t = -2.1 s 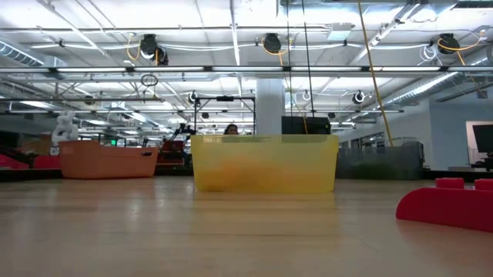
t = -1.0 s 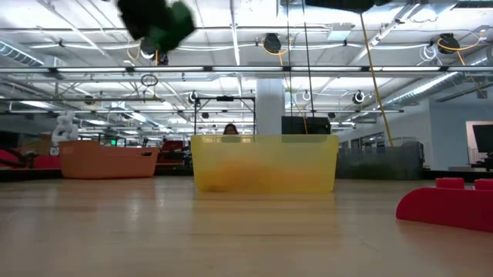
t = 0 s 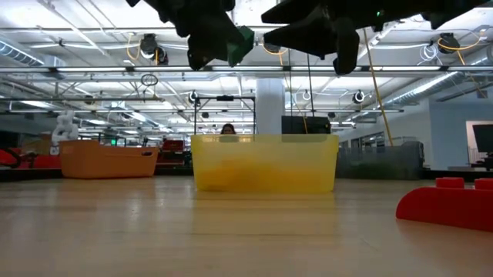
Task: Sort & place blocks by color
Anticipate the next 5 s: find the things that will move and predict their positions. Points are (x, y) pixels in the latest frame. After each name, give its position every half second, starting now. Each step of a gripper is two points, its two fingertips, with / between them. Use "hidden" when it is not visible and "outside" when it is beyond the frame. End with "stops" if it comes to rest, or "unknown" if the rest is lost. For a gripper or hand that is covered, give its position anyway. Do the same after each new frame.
small green block: (237, 46) (231, 54) (240, 68) (250, 71) (253, 67) (258, 70) (262, 82) (288, 99) (326, 128) (355, 139) hidden
robot's left gripper: (241, 60)/(242, 46) (229, 68)/(229, 53) (243, 77)/(244, 65) (254, 79)/(255, 68) (252, 79)/(253, 67) (259, 83)/(259, 72) (262, 90)/(263, 66) (247, 82)/(254, 75) (250, 79)/(257, 72) (248, 81)/(253, 75) (248, 81)/(251, 78)
robot's right gripper: (268, 39)/(265, 22) (258, 41)/(254, 27) (255, 48)/(252, 36) (262, 69)/(255, 55) (262, 69)/(256, 57) (262, 68)/(258, 61) (264, 81)/(262, 76) (289, 91)/(288, 87) (339, 110)/(341, 108) (355, 121)/(359, 118) (355, 128)/(366, 123)

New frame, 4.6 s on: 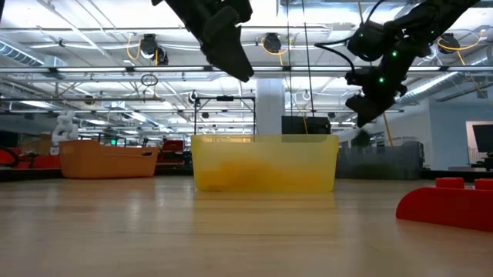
robot's left gripper: (248, 81)/(252, 76) (247, 82)/(251, 79) (247, 82)/(251, 79) (252, 78)/(256, 75) (253, 77)/(257, 74) (260, 70)/(264, 65) (260, 70)/(264, 65) (257, 73)/(261, 69) stops
robot's right gripper: (357, 122)/(364, 118) (350, 129)/(359, 128) (404, 134)/(410, 140) outside outside outside outside outside outside outside outside

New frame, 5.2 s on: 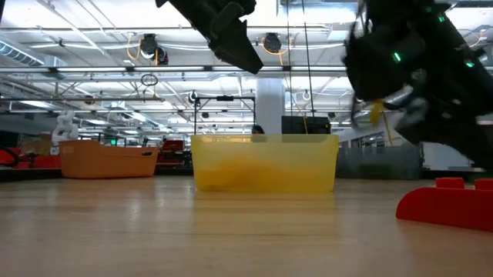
long green block: hidden hidden (407, 182) (407, 182) (407, 182) (400, 173) (383, 148) (366, 124) hidden hidden hidden
robot's left gripper: (258, 72)/(262, 68) (255, 76)/(258, 71) (254, 76)/(258, 72) (248, 82)/(250, 78) (250, 80)/(253, 76) (250, 80)/(253, 76) (250, 80)/(253, 76) (250, 80)/(253, 76) (249, 81)/(252, 76) (249, 81)/(252, 76) (241, 75)/(243, 71)
robot's right gripper: outside (460, 159)/(427, 157) (396, 145)/(395, 144) (390, 152)/(402, 156) (391, 162)/(403, 167) (405, 189)/(411, 189) (415, 190)/(412, 187) (366, 125)/(366, 122) (359, 122)/(363, 119) (368, 136)/(375, 132) (347, 121)/(361, 120)

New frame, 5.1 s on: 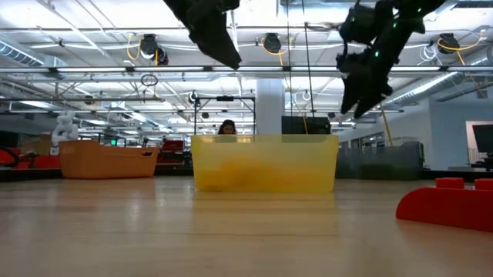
red curved block: (454, 205) (454, 205) (454, 205) (454, 205) (454, 205) (453, 204) (451, 204) (403, 134) (355, 63) (327, 41) (303, 30)
robot's left gripper: (239, 70)/(240, 65) (232, 64)/(233, 56) (236, 68)/(238, 59) (238, 50)/(236, 33) (237, 45)/(235, 25) (237, 47)/(236, 28) (236, 47)/(235, 27) (236, 47)/(235, 27) (236, 47)/(235, 28) (237, 47)/(236, 36) (255, 24)/(244, 39)
robot's right gripper: (341, 111)/(353, 115) (356, 77)/(353, 95) (420, 115)/(397, 138) outside/(422, 152) outside/(421, 183) outside/(401, 171) outside/(407, 194) (454, 200)/(419, 191) (382, 81)/(363, 81) (313, 17)/(308, 17) (296, 23)/(294, 23)

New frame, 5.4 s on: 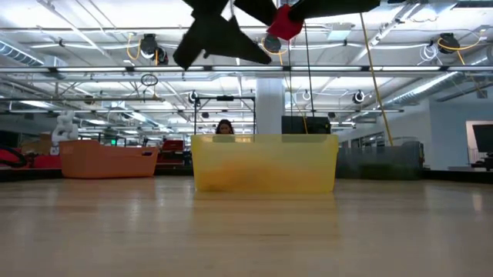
red curved block: (286, 22) (289, 27) (289, 28) (288, 25) (286, 23) (265, 32) (227, 51) (177, 73) (135, 103) (106, 134) hidden
robot's left gripper: (283, 29)/(270, 60) (289, 9)/(279, 43) outside/(284, 29) outside/(289, 38) (298, 12)/(292, 27) (289, 11)/(284, 25) (242, 46)/(239, 56) (181, 72)/(183, 74) (141, 101)/(144, 103) (101, 146)/(106, 148) (119, 133)/(131, 136)
robot's right gripper: (295, 16)/(292, 17) (298, 22)/(295, 24) (297, 20)/(294, 22) (298, 15)/(293, 20) (297, 8)/(292, 14) outside/(286, 9) (291, 10)/(285, 19) (291, 11)/(287, 22) (293, 12)/(288, 23) (296, 18)/(290, 27) (293, 22)/(291, 29)

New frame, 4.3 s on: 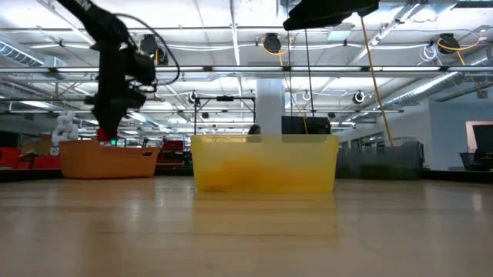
robot's left gripper: (109, 136)/(113, 137) (108, 140)/(119, 144) (179, 94)/(188, 84) (208, 44)/(207, 18) (160, 53)/(155, 40) (123, 71)/(123, 71) (118, 77)/(118, 77) (111, 65)/(110, 65) (111, 66)/(110, 66) (111, 66)/(110, 66) (111, 62)/(111, 62)
robot's right gripper: (295, 18)/(290, 27) (296, 19)/(290, 27) (299, 12)/(301, 24) (354, 23)/(349, 43) (367, 48)/(364, 54) (378, 63)/(378, 63) (378, 68)/(378, 68) (381, 64)/(381, 64) (381, 69)/(381, 69) (380, 79)/(380, 79) (390, 73)/(390, 73)

